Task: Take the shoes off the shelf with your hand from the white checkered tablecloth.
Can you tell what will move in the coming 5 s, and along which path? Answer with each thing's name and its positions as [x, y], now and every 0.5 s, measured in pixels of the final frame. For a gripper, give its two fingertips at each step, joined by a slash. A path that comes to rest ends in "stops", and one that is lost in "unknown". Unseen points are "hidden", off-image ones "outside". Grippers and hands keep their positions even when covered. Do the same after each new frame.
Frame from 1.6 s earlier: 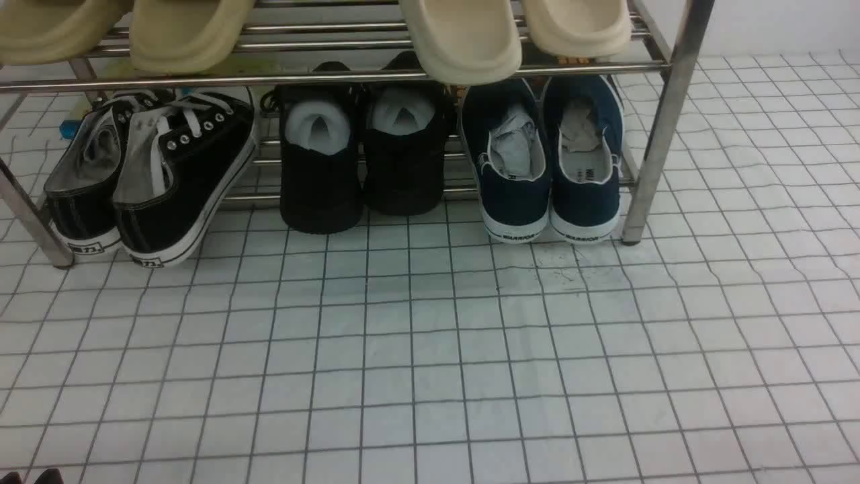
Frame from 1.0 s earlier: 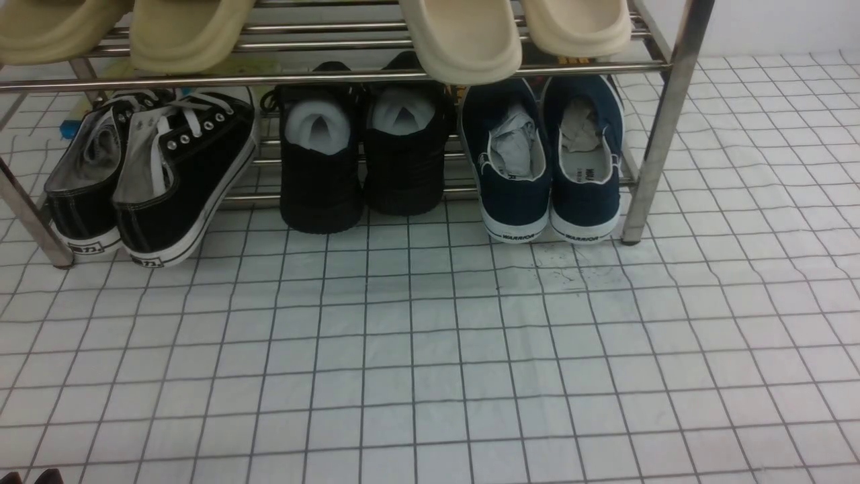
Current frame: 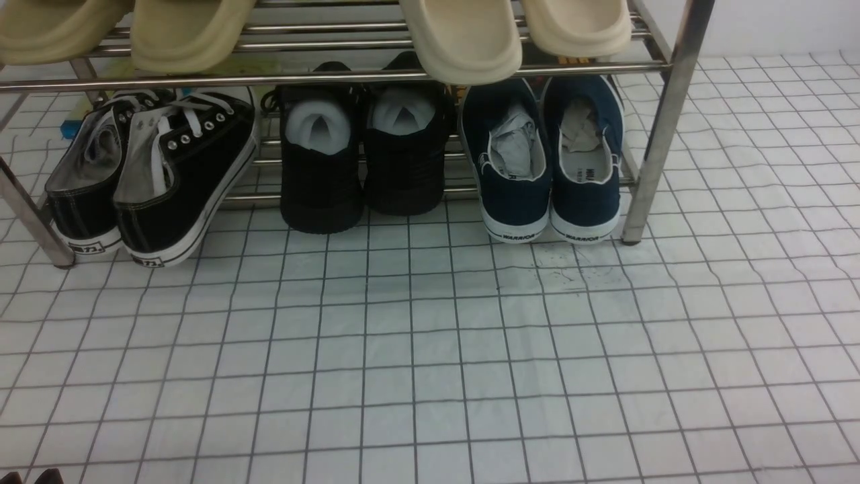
navy slip-on shoe: [505, 159] [505, 159] [505, 159] [508, 159] [512, 159] [516, 159] [529, 173] [548, 198] [547, 240] [516, 311] [482, 321]
robot's right gripper: outside outside [811, 404]/[814, 403] [547, 247]/[578, 231] [474, 185]/[509, 164] [492, 175]/[497, 172] [523, 153]/[528, 150] [579, 112]/[585, 109] [521, 291]/[528, 286] [495, 314]/[501, 309] [461, 309]/[468, 305]

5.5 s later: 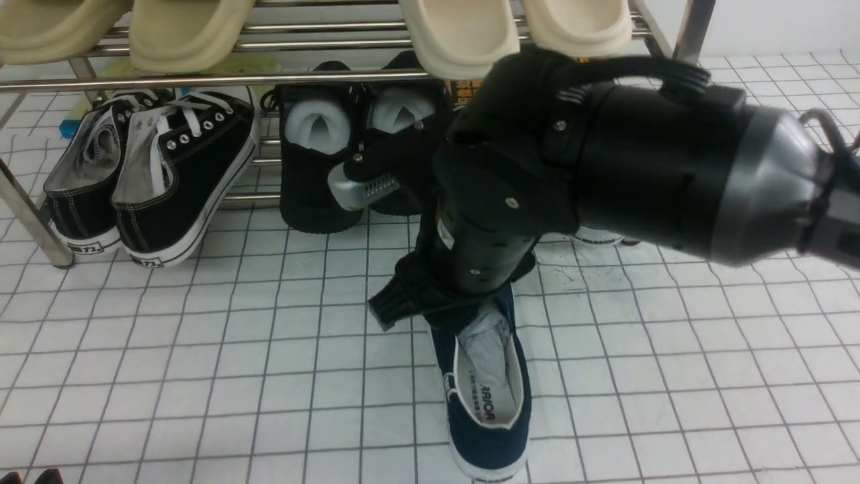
navy slip-on shoe: [589, 157] [589, 157] [592, 161] [605, 189] [607, 266] [599, 319] [593, 336] [585, 345] stops
robot's right gripper: [435, 304]/[476, 278] [546, 187]/[586, 169] [559, 198]/[593, 182] [606, 221]/[610, 220] [590, 323]/[593, 321] [580, 372]/[584, 371] [568, 394]/[573, 393] [555, 409]/[588, 403] [695, 311]/[696, 310] [770, 353]/[770, 353] [761, 392]/[762, 392]

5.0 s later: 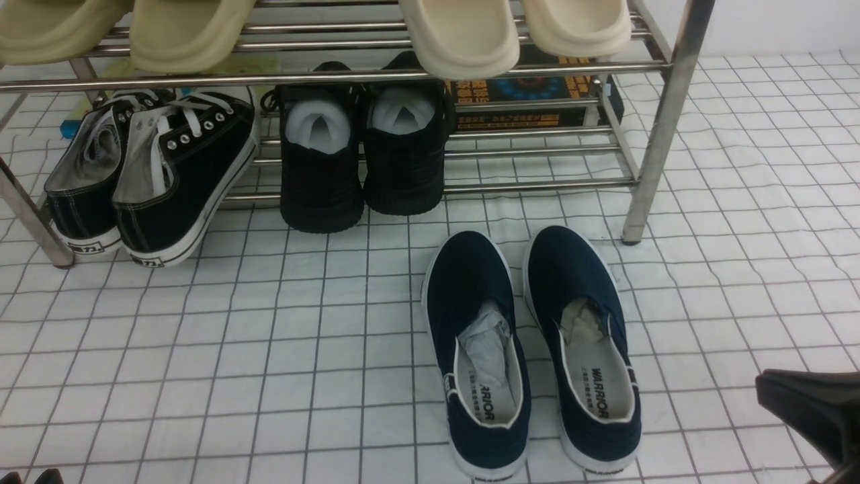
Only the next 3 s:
robot's right gripper: [761, 392]/[762, 392] [772, 395]/[774, 393] outside outside stops

